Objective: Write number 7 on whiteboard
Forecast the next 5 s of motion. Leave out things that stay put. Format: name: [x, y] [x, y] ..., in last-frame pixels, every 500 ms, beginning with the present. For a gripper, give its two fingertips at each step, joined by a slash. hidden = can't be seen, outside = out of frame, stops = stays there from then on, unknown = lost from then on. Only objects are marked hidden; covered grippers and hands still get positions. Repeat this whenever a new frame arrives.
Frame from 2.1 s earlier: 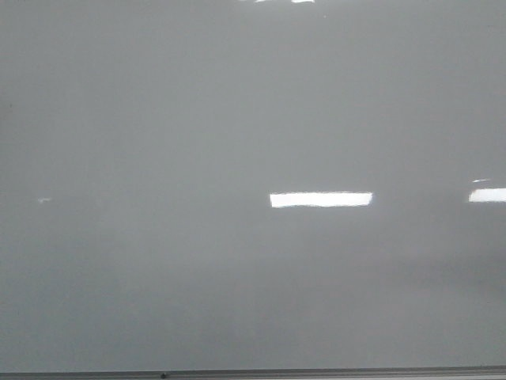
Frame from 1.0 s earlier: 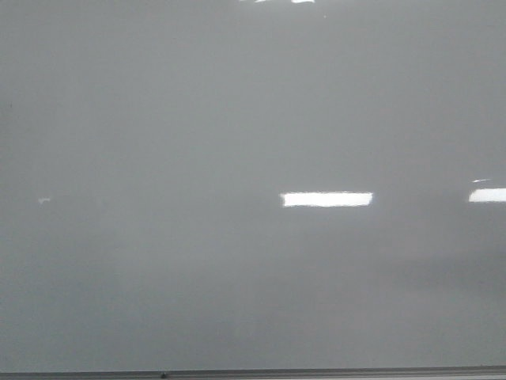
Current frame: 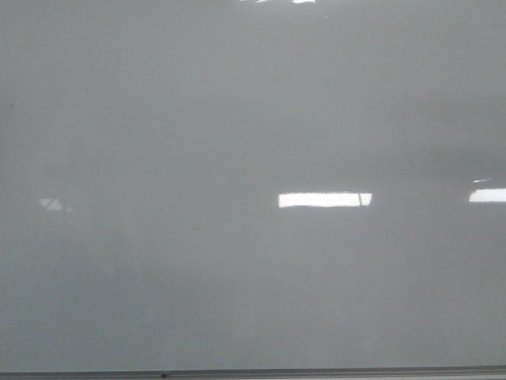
black whiteboard marker with taped red piece: hidden hidden hidden hidden hidden hidden hidden [35, 58] [81, 14] [83, 13] [102, 7]
left gripper: outside outside outside outside outside outside outside [36, 123]/[42, 101] [86, 107]/[98, 75] [88, 105]/[101, 73] [92, 99]/[105, 66]

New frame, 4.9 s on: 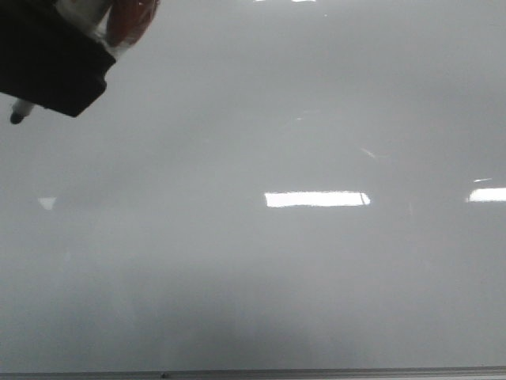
black whiteboard marker with taped red piece: [85, 8] [151, 6] [174, 5] [179, 32] [176, 68] [176, 87] [236, 77] [261, 85] [231, 138] [215, 103] [156, 27]
right gripper: outside outside outside [186, 30]/[198, 40] [180, 54]/[192, 63] [180, 72]/[192, 80] [242, 58]/[253, 68] [267, 65]/[278, 76] [235, 119]/[247, 129] [219, 81]/[235, 93] outside

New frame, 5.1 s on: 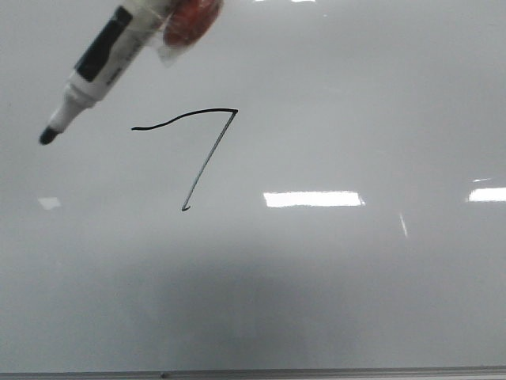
black whiteboard marker with taped red piece: [146, 17] [52, 0] [42, 9] [32, 22] hidden hidden hidden hidden hidden hidden hidden
left gripper: outside [8, 63]/[22, 36] [8, 74]/[23, 46] [5, 95]/[16, 63] outside outside outside outside outside outside outside

